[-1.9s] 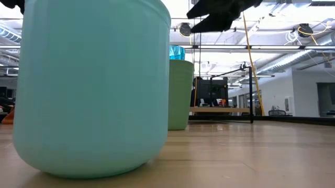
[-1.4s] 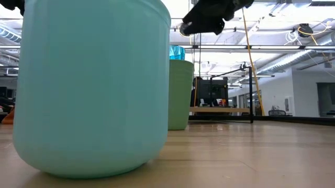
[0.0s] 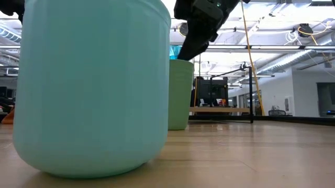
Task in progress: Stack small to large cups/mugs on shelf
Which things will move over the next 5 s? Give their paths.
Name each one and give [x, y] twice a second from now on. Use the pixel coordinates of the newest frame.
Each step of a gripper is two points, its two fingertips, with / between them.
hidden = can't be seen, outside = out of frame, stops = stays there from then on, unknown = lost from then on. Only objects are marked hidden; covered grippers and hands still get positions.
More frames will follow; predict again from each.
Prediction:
green plastic cup: [172, 95] [172, 95] [172, 95] [174, 95] [184, 92] [195, 68] [206, 56] [208, 58] [209, 62] [206, 67] [204, 73]
robot's right gripper: [180, 60]/[180, 65] [176, 62]/[177, 67] [173, 72]/[174, 76] [174, 75]/[174, 79] [182, 80]/[182, 81] [193, 60]/[193, 60] [205, 48]/[205, 48] [207, 44]/[207, 44] [209, 58]/[209, 58] [205, 62]/[205, 62] [203, 66]/[203, 66]

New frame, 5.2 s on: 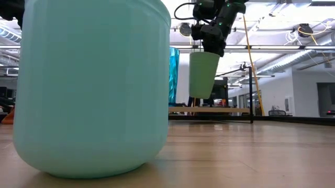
green plastic cup: [203, 75] [202, 77] [201, 80] [200, 83] [200, 84] stops
robot's left gripper: [60, 25]/[50, 10] [60, 25]/[50, 10] [60, 25]/[50, 10] [59, 25]/[49, 10] [59, 25]/[49, 10] [59, 25]/[49, 10] [59, 25]/[49, 10] [59, 25]/[49, 10] [62, 14]/outside stops
robot's right gripper: [203, 69]/[203, 69] [201, 75]/[201, 75] [199, 74]/[199, 74] [200, 75]/[200, 76] [199, 75]/[200, 76] [199, 75]/[200, 76] [197, 68]/[198, 70] [195, 49]/[196, 51] outside outside outside

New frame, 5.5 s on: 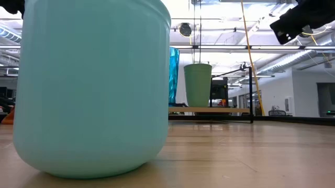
robot's left gripper: [64, 15]/outside [66, 16]/[59, 0] [66, 15]/[59, 0] [68, 14]/outside [68, 12]/outside [68, 13]/outside [68, 18]/[62, 4] [69, 25]/[65, 12] [69, 25]/[67, 12] stops
robot's right gripper: [280, 20]/[272, 27] outside/[308, 4] outside outside outside [248, 2]/[249, 3] [274, 9]/[277, 8] outside outside outside [326, 17]/[323, 23]

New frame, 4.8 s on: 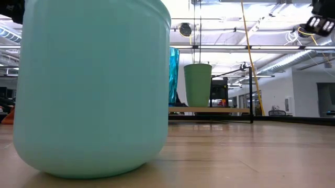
robot's right gripper: [328, 1]/[322, 10] outside/[317, 4] outside outside outside outside [322, 26]/[312, 41] outside/[326, 36] outside outside outside

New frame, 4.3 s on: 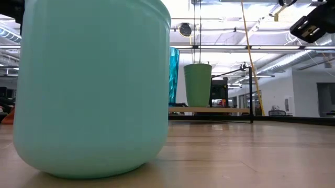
black ceramic mug: hidden hidden hidden hidden hidden hidden hidden hidden hidden [237, 41] [233, 47]
robot's right gripper: outside outside outside outside outside outside outside [306, 37]/[305, 38] [253, 35]/[253, 35] [234, 42]/[234, 43] [232, 45]/[232, 45]

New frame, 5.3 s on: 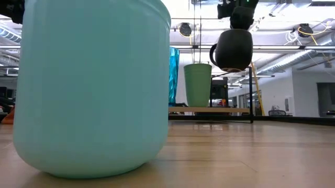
black ceramic mug: [233, 51] [231, 63] [229, 67] [228, 75] [228, 83] [228, 86] [227, 88] stops
robot's right gripper: [232, 48]/[232, 48] [229, 59]/[229, 59] [227, 62]/[227, 62] [227, 70]/[227, 70] [226, 77]/[226, 77] [224, 82]/[224, 82] [224, 82]/[224, 82] [224, 82]/[224, 82] [223, 81]/[224, 81] [221, 73]/[222, 74] [217, 6]/[216, 9]

